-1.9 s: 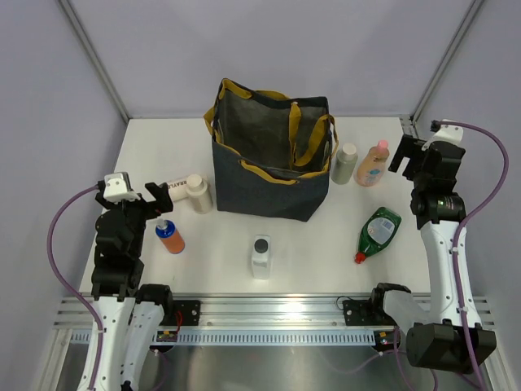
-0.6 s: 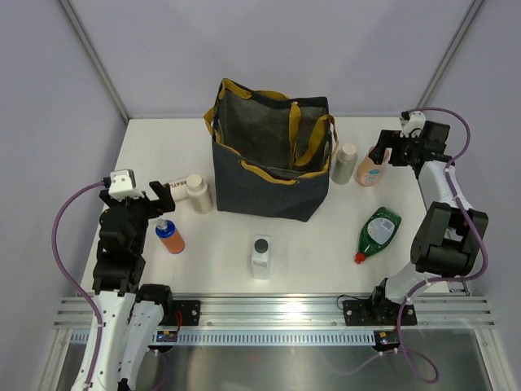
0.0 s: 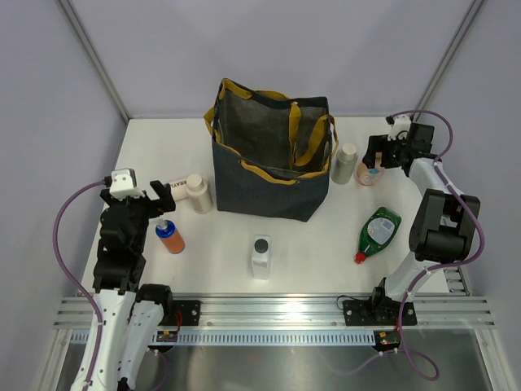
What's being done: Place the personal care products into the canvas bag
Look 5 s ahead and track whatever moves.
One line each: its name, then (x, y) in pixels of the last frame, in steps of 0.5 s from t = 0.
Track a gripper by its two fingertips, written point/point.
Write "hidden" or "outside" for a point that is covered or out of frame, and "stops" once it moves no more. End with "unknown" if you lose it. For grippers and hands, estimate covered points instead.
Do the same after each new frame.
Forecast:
dark canvas bag with yellow handles: (271, 152) (271, 152) (271, 152) (271, 152) (271, 152) (271, 152) (275, 144) (280, 132) (284, 128) (287, 125) (288, 121)
peach bottle with pink cap: (372, 165) (372, 165) (374, 167) (384, 150) (392, 71) (319, 105) (280, 124) hidden hidden hidden hidden
robot's left gripper: (136, 189)/(168, 184) (137, 189)/(168, 184) (137, 189)/(168, 184) (137, 189)/(168, 184) (137, 189)/(168, 184) (137, 189)/(169, 184) (138, 189)/(169, 184) (139, 189)/(170, 184) (139, 189)/(170, 184) (139, 189)/(170, 184) (150, 186)/(180, 184)
robot's right gripper: (363, 160)/(386, 157) (366, 154)/(383, 151) (370, 154)/(388, 152) (381, 135)/(399, 134) (398, 47)/(419, 45) (291, 76)/(306, 66) (269, 129)/(281, 113) (274, 137)/(285, 121) (285, 127)/(301, 114) (280, 129)/(298, 114) (284, 94)/(307, 76)

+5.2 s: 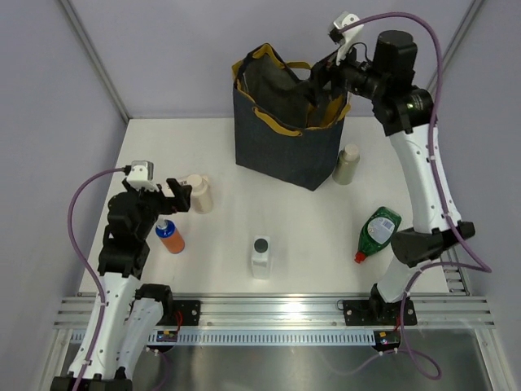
plain cream bottle: (199, 194) (199, 194) (199, 194) (199, 194) (202, 188) (217, 144) (246, 69) (291, 112) hidden hidden hidden
robot's left gripper: (162, 185)/(190, 185) (178, 180)/(205, 180) (180, 188)/(207, 186) (188, 186)/(211, 185) (194, 182)/(213, 182) (201, 135)/(221, 135) (241, 31)/(259, 30) (284, 100)/(302, 105) (287, 121)/(303, 129) (284, 134)/(303, 142) (279, 93)/(304, 103)
robot's right gripper: (294, 88)/(315, 65) (289, 142)/(298, 113) (294, 161)/(305, 133) (293, 171)/(303, 146) (297, 171)/(307, 144) (308, 159)/(322, 136) (319, 150)/(334, 130) (343, 142)/(362, 126) (342, 145)/(360, 130) (347, 143)/(371, 133) (349, 161)/(373, 166)

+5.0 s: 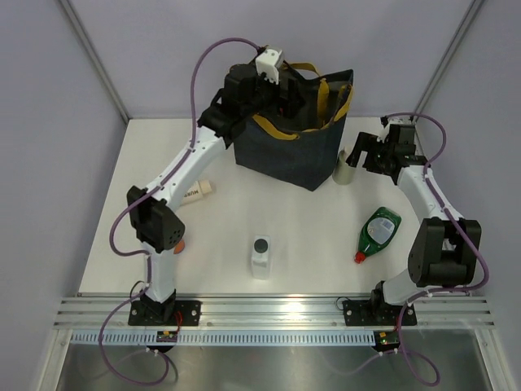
pale green bottle with cream cap: (346, 165) (346, 165) (347, 163) (360, 162) (362, 131) (349, 77) (294, 71) hidden hidden hidden hidden
robot's left gripper: (278, 89)/(303, 99) (213, 99)/(245, 112) (184, 175)/(214, 182) (181, 180)/(211, 183) (183, 180)/(213, 183) (189, 181)/(218, 184) (190, 183)/(219, 185) (188, 187)/(217, 189) (193, 193)/(222, 198) (192, 181)/(219, 194) (210, 181)/(235, 194)
robot's right gripper: (348, 161)/(372, 166) (337, 160)/(361, 168) (340, 155)/(360, 162) (355, 158)/(373, 167) (367, 144)/(379, 155) (375, 66)/(383, 75) (280, 70)/(296, 68) (259, 119)/(275, 110) (258, 138)/(274, 126) (264, 120)/(281, 107) (293, 103)/(308, 79)

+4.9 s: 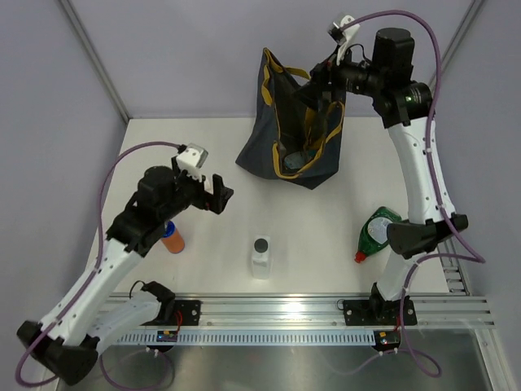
white rectangular bottle with black cap: (261, 257) (261, 257) (261, 257) (260, 257) (255, 253) (260, 233) (267, 227) (270, 228) (279, 177) (300, 108) (297, 117)
robot's left gripper: (207, 178)/(233, 191) (243, 235)/(258, 256) (248, 246)/(268, 266) (256, 240)/(280, 248) (250, 232)/(263, 237) (257, 211)/(266, 220) (269, 207)/(275, 218) (267, 197)/(276, 215) (221, 166)/(244, 193) (199, 176)/(228, 195) (197, 185)/(226, 197)
robot's right gripper: (291, 95)/(309, 74) (306, 192)/(311, 164) (308, 206)/(315, 180) (308, 206)/(316, 181) (311, 220)/(313, 192) (281, 235)/(280, 209) (270, 243)/(264, 219) (269, 236)/(265, 223) (274, 202)/(273, 189) (293, 101)/(304, 94) (279, 131)/(293, 127)

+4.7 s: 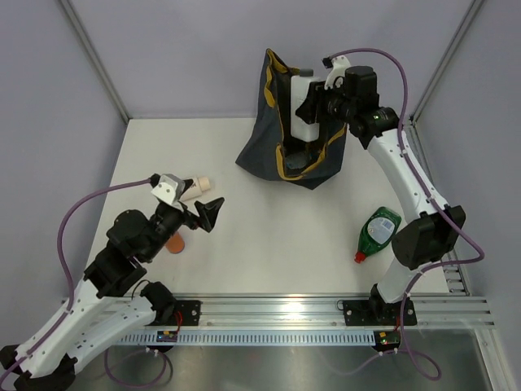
dark canvas bag with yellow handles: (296, 126) (292, 128) (285, 132) (278, 138) (276, 142) stops
white rectangular bottle with black cap: (305, 106) (289, 127) (269, 142) (252, 146) (248, 146) stops
cream bottle labelled MURRAYLE: (187, 190) (187, 190) (187, 190) hidden (187, 190) (187, 190) (187, 190) (173, 183) (153, 166) (206, 145) (266, 130)
robot's left gripper: (194, 181)/(224, 197) (198, 188)/(227, 199) (197, 190)/(227, 199) (195, 176)/(220, 196) (179, 176)/(196, 197) (179, 180)/(191, 200) (179, 184)/(191, 200) (161, 186)/(176, 201) (133, 173)/(156, 176) (179, 150)/(201, 155) (265, 112)/(278, 133)
robot's right gripper: (297, 112)/(310, 109) (270, 141)/(283, 138) (250, 148)/(266, 138) (278, 124)/(294, 104) (298, 176)/(302, 144) (309, 178)/(314, 149) (313, 183)/(318, 156) (315, 188)/(320, 162) (315, 192)/(321, 165) (316, 191)/(321, 165) (323, 189)/(331, 164)

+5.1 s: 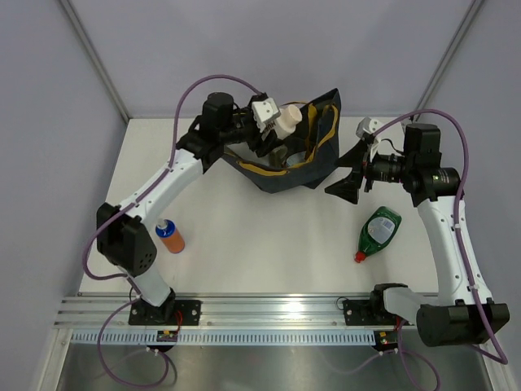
cream bottle labelled MURRAYLE: (281, 126) (296, 145) (296, 155) (293, 158) (292, 160) (292, 160) (292, 160) (292, 160) (292, 160) hidden hidden
green bottle with red cap: (379, 233) (379, 233) (379, 233) (379, 233) (380, 234) (383, 234) (375, 229) (355, 207) (310, 149) (275, 131) (272, 141)
robot's left gripper: (274, 120)/(284, 141) (287, 143)/(294, 160) (288, 124)/(303, 144) (233, 106)/(260, 128) (196, 185)/(223, 199) (199, 193)/(225, 205) (203, 195)/(228, 206) (200, 195)/(226, 205) (188, 194)/(216, 198) (168, 203)/(197, 199) (147, 219)/(174, 204)
robot's right gripper: (325, 189)/(334, 164) (328, 190)/(339, 167) (347, 204)/(356, 177) (379, 237)/(369, 210) (384, 238)/(371, 215) (389, 251)/(375, 229) (375, 238)/(373, 230) (350, 213)/(350, 204) (298, 162)/(300, 150) (260, 134)/(265, 124) (286, 145)/(289, 135)

